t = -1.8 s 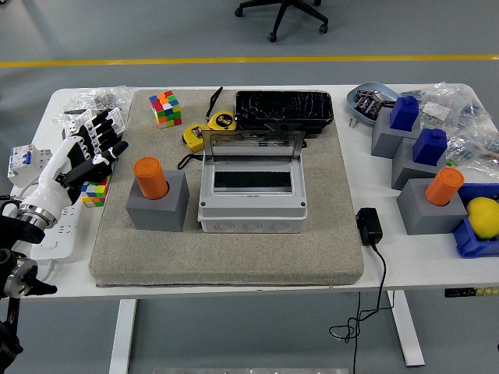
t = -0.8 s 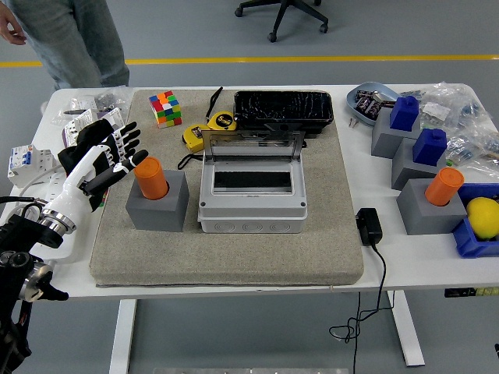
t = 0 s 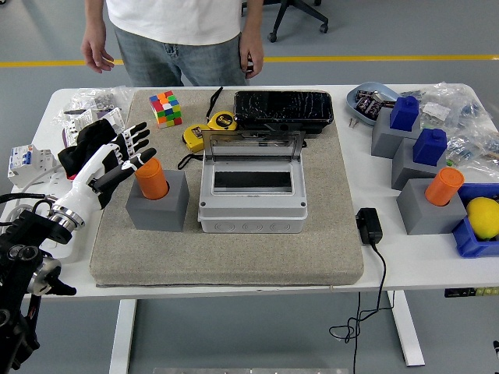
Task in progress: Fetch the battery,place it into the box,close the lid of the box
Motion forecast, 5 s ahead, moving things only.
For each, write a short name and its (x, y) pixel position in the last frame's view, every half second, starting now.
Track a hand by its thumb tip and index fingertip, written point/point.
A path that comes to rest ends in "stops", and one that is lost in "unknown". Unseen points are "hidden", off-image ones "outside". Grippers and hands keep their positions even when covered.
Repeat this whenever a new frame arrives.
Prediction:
orange cylindrical battery: (151, 178) (151, 178) (151, 178) (151, 178) (151, 178) (152, 178) (154, 179) (146, 178) (133, 176) (134, 160) (152, 132)
black and white robot hand: (155, 150)/(146, 124) (172, 164)/(157, 127) (183, 175)/(166, 131) (187, 178)/(172, 137) (186, 177)/(172, 141) (190, 179)/(177, 151) (191, 179)/(178, 166) (184, 172)/(166, 170) (170, 160)/(149, 165) (173, 145)/(150, 148) (200, 125)/(174, 119)
human hand on the left: (113, 60)/(110, 69) (174, 42)/(173, 49) (192, 45)/(190, 52) (194, 51)/(192, 58) stops
human hand on the right: (244, 71)/(248, 77) (300, 81)/(305, 85) (317, 80)/(320, 85) (321, 79)/(324, 84) (320, 79)/(323, 84) (318, 79)/(322, 84) (318, 79)/(322, 84) (318, 69)/(322, 74) (290, 77)/(290, 84) (249, 119)/(244, 131) (248, 134)/(243, 151)

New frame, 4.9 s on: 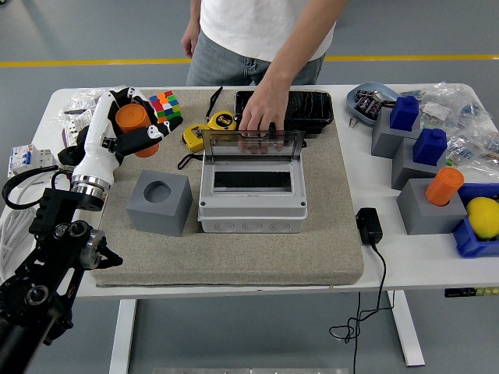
orange cylindrical battery: (138, 131) (209, 137) (256, 182) (253, 182) (240, 170) (238, 166) (238, 166) (238, 165) (241, 164) (248, 166) (252, 169)
black and white robot hand: (182, 119)/(157, 119) (268, 148)/(241, 118) (318, 192)/(294, 162) (314, 187)/(290, 163) (298, 171)/(273, 150) (297, 168)/(271, 145) (297, 169)/(272, 145) (297, 170)/(272, 144) (300, 171)/(276, 146) (307, 174)/(285, 147) (304, 169)/(286, 141)

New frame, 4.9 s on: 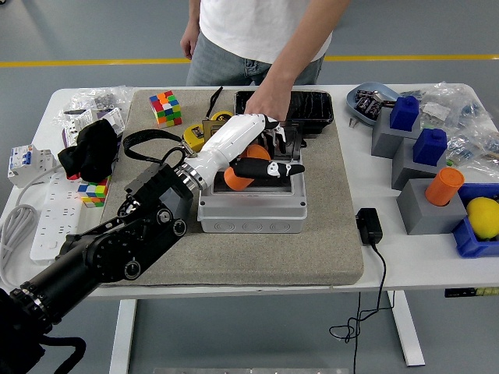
orange cylindrical battery: (247, 168) (269, 173) (262, 182) (260, 186) stops
black and white robot hand: (304, 168)/(285, 141) (304, 173)/(292, 139) (311, 165)/(299, 123) (312, 122)/(310, 89) (280, 99)/(274, 84) (267, 129)/(247, 112) (280, 150)/(255, 132) (305, 170)/(281, 152) (330, 183)/(307, 163) (327, 164)/(308, 141) (281, 137)/(264, 110)

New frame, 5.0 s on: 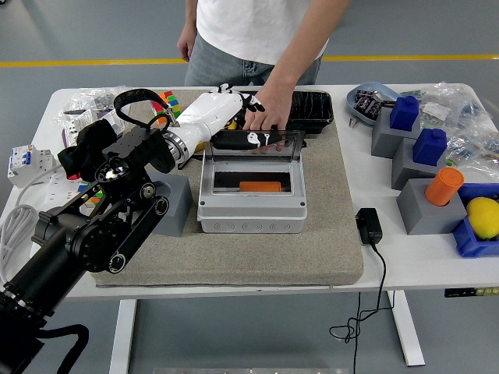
transparent box lid: (253, 145) (253, 145) (254, 152) (254, 164) (253, 175) stops
black and white robot hand: (281, 137)/(264, 110) (288, 154)/(267, 132) (297, 165)/(276, 143) (299, 185)/(281, 164) (291, 174)/(274, 156) (217, 91)/(218, 83) (66, 40)/(99, 33) outside (26, 126)/(2, 117) (11, 115)/(1, 107) (0, 108)/(1, 100)
human hand on the left: (189, 55)/(188, 62) (189, 55)/(188, 62) (189, 55)/(188, 62) (187, 53)/(186, 60) (179, 43)/(176, 50) outside outside outside outside outside outside
human hand on the right: (249, 128)/(244, 144) (249, 129)/(244, 145) (251, 129)/(247, 145) (249, 127)/(245, 144) (245, 125)/(244, 143) (235, 117)/(246, 145) outside outside outside outside outside

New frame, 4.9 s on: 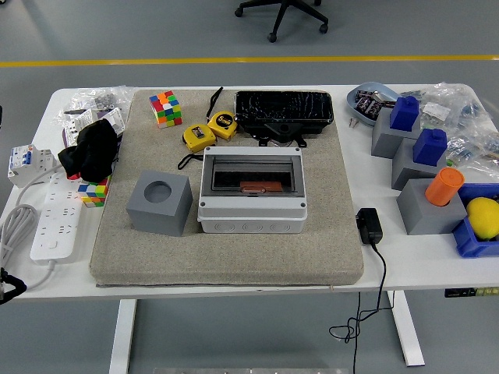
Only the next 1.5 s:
black and white robot hand: (0, 108)/(0, 100) (0, 109)/(5, 100) (3, 108)/(11, 115) (4, 111)/(17, 118)

